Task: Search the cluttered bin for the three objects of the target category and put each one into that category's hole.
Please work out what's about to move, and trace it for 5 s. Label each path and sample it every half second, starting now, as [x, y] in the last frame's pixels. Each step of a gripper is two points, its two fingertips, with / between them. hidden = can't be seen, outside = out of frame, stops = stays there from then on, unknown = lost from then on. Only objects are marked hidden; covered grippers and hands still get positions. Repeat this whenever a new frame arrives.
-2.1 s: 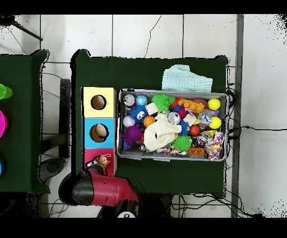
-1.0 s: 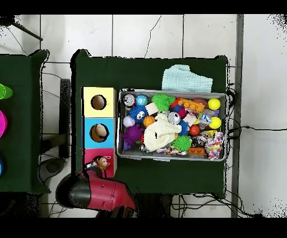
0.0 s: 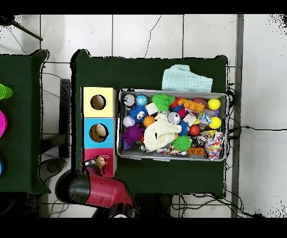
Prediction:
gripper: [99, 166]/[99, 167] [97, 165]/[97, 165] [100, 164]/[100, 165] [102, 160]/[104, 165] [102, 159]/[104, 165] [103, 159]/[105, 165] [103, 159]/[105, 165] [100, 160]/[103, 166] stops

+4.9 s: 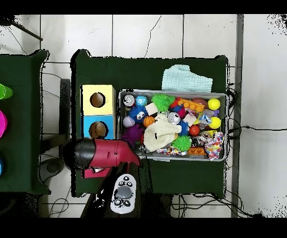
gripper: [100, 159]/[103, 165] [102, 160]/[103, 160] [106, 149]/[106, 149] [106, 141]/[106, 141] [111, 128]/[111, 128] [132, 105]/[132, 105] [140, 100]/[140, 100] [138, 104]/[138, 104] [144, 115]/[144, 115] [158, 125]/[158, 125] [155, 132]/[155, 132]

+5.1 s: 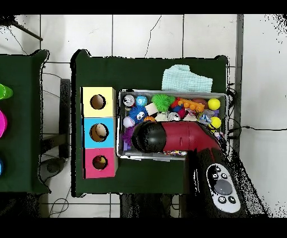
gripper: [153, 133]/[153, 133] [149, 133]/[149, 133] [152, 134]/[152, 134] [154, 132]/[154, 132] [154, 130]/[154, 130] [152, 129]/[152, 129] [148, 126]/[155, 132] [147, 125]/[154, 130] [144, 115]/[151, 120] [146, 113]/[153, 117] [147, 113]/[154, 117]

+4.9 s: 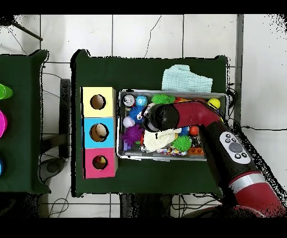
cream knitted cloth: [160, 132] [160, 132] [160, 132] [159, 132] [157, 132] stops
gripper: [146, 113]/[153, 117] [153, 118]/[161, 121] [164, 123]/[172, 127] [163, 125]/[170, 128] [155, 123]/[161, 125] [154, 122]/[154, 122] [155, 122]/[155, 122] [155, 121]/[155, 121] [158, 121]/[158, 121] stops

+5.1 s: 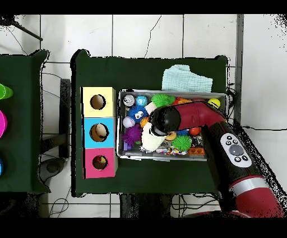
cream knitted cloth: [155, 132] [157, 131] [158, 130] [158, 130] [159, 129] [159, 128] [161, 123] [163, 116] [163, 111] [164, 112] [168, 116]
gripper: [160, 120]/[160, 120] [164, 119]/[164, 119] [167, 120]/[167, 120] [167, 122]/[167, 122] [168, 120]/[168, 120] [169, 118]/[169, 118] [175, 112]/[175, 112] [182, 104]/[182, 104] [180, 102]/[180, 102] [181, 107]/[181, 107] [185, 114]/[185, 114]

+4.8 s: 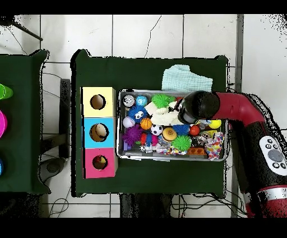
cream knitted cloth: [168, 115] [169, 116] [169, 116] [169, 116] [168, 117] [166, 119] [164, 121] stops
gripper: [184, 111]/[184, 111] [186, 115]/[186, 115] [186, 115]/[186, 115] [185, 115]/[185, 115] [185, 114]/[185, 114] [180, 118]/[180, 118] [171, 123]/[171, 123] [170, 125]/[170, 125] [170, 125]/[170, 125] [166, 123]/[173, 125] [170, 124]/[170, 124]

